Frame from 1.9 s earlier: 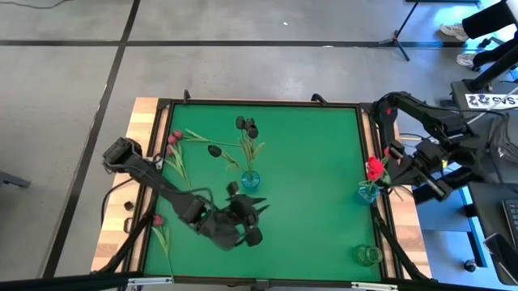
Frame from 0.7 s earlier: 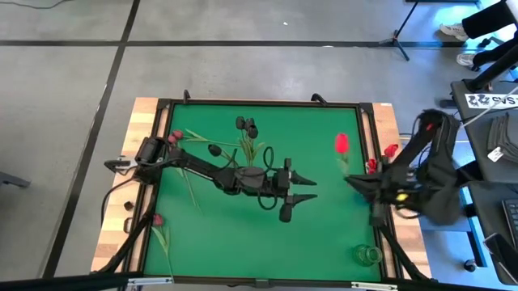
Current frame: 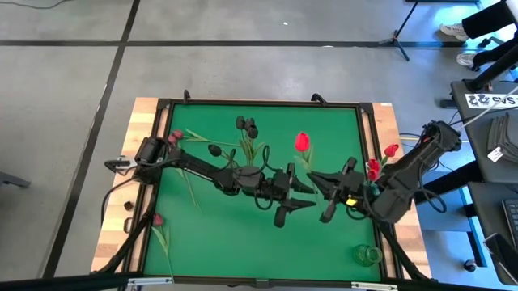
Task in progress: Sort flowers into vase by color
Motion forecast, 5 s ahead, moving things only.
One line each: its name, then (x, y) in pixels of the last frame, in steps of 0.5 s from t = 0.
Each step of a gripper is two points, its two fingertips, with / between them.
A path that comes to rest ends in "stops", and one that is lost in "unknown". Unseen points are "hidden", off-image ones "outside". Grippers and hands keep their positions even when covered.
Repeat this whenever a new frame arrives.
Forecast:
red tulip: (308, 166) (305, 166) (308, 180) (310, 186) (311, 189) (341, 182) (366, 187) (377, 193) (373, 195) (369, 197) (376, 196)
robot's left gripper: (317, 193)/(315, 203) (317, 186)/(317, 189) (313, 193)/(313, 193) (310, 199)/(310, 199) (309, 200)/(309, 201) (301, 193)/(301, 198) (299, 191)/(300, 197) (298, 192)/(300, 199) (297, 193)/(299, 199) (297, 194)/(299, 200) (291, 195)/(292, 201)
robot's right gripper: (309, 173)/(309, 173) (306, 174)/(306, 174) (307, 185)/(310, 172) (305, 187)/(307, 173) (305, 185)/(305, 184) (334, 176)/(334, 176) (373, 190)/(373, 190) (379, 194)/(379, 194) (373, 201)/(373, 200) (368, 201)/(367, 198) (384, 209)/(375, 196)

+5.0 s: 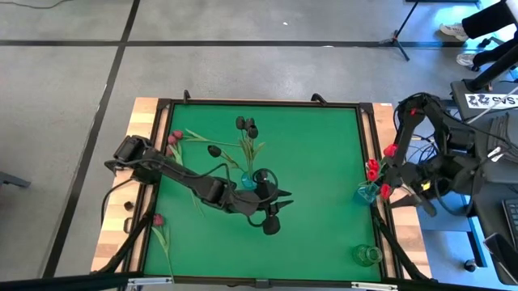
red tulip: (376, 196) (373, 195) (377, 195) (380, 195) (375, 191) (372, 188) stops
robot's left gripper: (291, 195)/(292, 201) (288, 200)/(290, 206) (287, 200)/(289, 206) (287, 203)/(288, 209) (287, 202)/(288, 209) (286, 204)/(287, 210) (285, 206)/(286, 212) (285, 204)/(286, 210) (287, 199)/(288, 205) stops
robot's right gripper: (384, 209)/(375, 196) (385, 205)/(380, 193) (398, 209)/(396, 199) (388, 203)/(386, 192) (378, 194)/(375, 182) (372, 190)/(369, 178) (368, 186)/(365, 173) (372, 187)/(367, 175) (375, 193)/(370, 181) (376, 189)/(370, 177) (368, 182)/(364, 169)

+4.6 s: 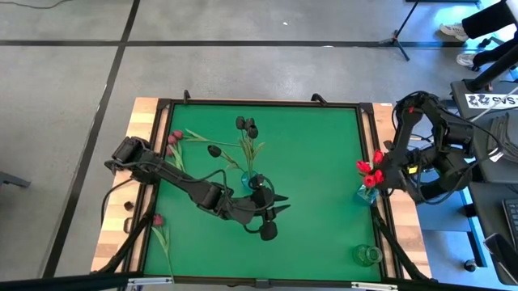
robot's left gripper: (288, 199)/(290, 205) (288, 198)/(290, 205) (289, 198)/(290, 205) (304, 191)/(305, 197) (315, 177)/(316, 183) (314, 179)/(316, 185) (313, 191)/(314, 197) (310, 199)/(311, 206) (274, 209)/(274, 215) (194, 189)/(197, 193) (181, 178)/(186, 179)
robot's right gripper: (374, 187)/(369, 175) (368, 181)/(364, 168) (367, 177)/(364, 164) (367, 179)/(364, 164) (359, 174)/(358, 159) (358, 167)/(358, 153) (360, 178)/(358, 163) (359, 173)/(358, 159) (369, 160)/(367, 144) (358, 168)/(358, 152) (348, 178)/(351, 160)

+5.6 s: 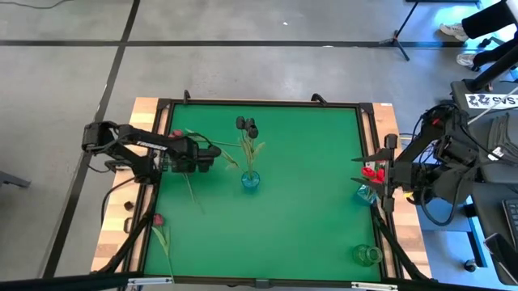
pink tulip: (183, 168) (180, 164) (187, 181) (206, 214) (238, 223) (265, 220) (288, 212) (311, 205) (320, 198) (320, 194) (336, 198)
pink tulip: (206, 140) (223, 137) stops
robot's left gripper: (181, 168)/(186, 168) (182, 165)/(182, 165) (187, 186)/(188, 186) (199, 229)/(199, 230) (234, 240)/(234, 240) (270, 229)/(270, 230) (292, 213)/(292, 213) (309, 209)/(309, 209) (318, 199)/(319, 199) (319, 198)/(319, 199) (313, 208)/(315, 215)
robot's right gripper: (351, 178)/(352, 161) (358, 188)/(355, 171) (361, 198)/(356, 181) (365, 199)/(359, 184) (363, 209)/(358, 194) (364, 223)/(357, 208) (355, 210)/(350, 194) (346, 204)/(344, 185) (332, 199)/(332, 184) (326, 189)/(327, 181) (324, 188)/(324, 187)

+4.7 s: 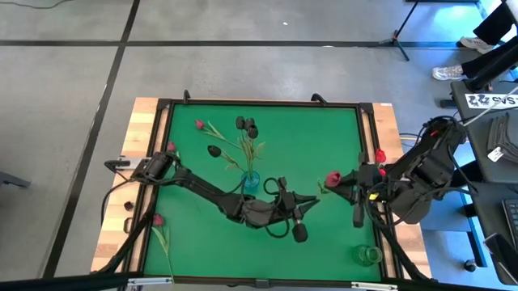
pink tulip: (321, 194) (347, 201) (383, 231) (396, 252) (399, 253) (397, 249) (383, 248) (374, 252) (370, 255) stops
robot's left gripper: (318, 198)/(319, 200) (297, 230)/(299, 239) (274, 227)/(278, 234) (281, 213)/(285, 219) (284, 212)/(287, 218) (284, 212)/(287, 218) (284, 212)/(287, 218) (286, 213)/(289, 219) (291, 223)/(293, 229) (243, 209)/(247, 214) (193, 200)/(198, 200)
robot's right gripper: (325, 186)/(325, 183) (339, 193)/(339, 192) (403, 230)/(403, 229) (407, 244)/(407, 244) (404, 249)/(403, 249) (410, 240)/(409, 239) (392, 246)/(391, 246) (381, 249)/(379, 248) (399, 254)/(385, 243) (406, 241)/(394, 231) (399, 223)/(388, 213)

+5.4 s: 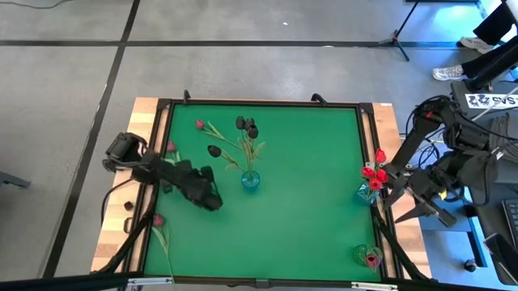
pink tulip: (183, 175) (180, 175) (177, 175) (176, 180) (187, 205) (228, 230) (268, 222) (287, 219) (298, 216) stops
robot's left gripper: (182, 173)/(187, 172) (175, 169)/(180, 167) (171, 167)/(175, 165) (180, 171)/(180, 171) (191, 199)/(192, 199) (228, 233)/(228, 234) (277, 227)/(277, 227) (296, 224)/(296, 225) (303, 215)/(303, 216) (303, 216)/(303, 217) (292, 236)/(292, 246)
robot's right gripper: (393, 222)/(383, 211) (388, 234)/(378, 222) (385, 233)/(375, 221) (385, 233)/(375, 221) (384, 233)/(374, 220) (375, 221)/(367, 207) (351, 223)/(344, 201) (331, 229)/(325, 207) (310, 220)/(308, 198) (306, 214)/(305, 207) (320, 212)/(320, 211)

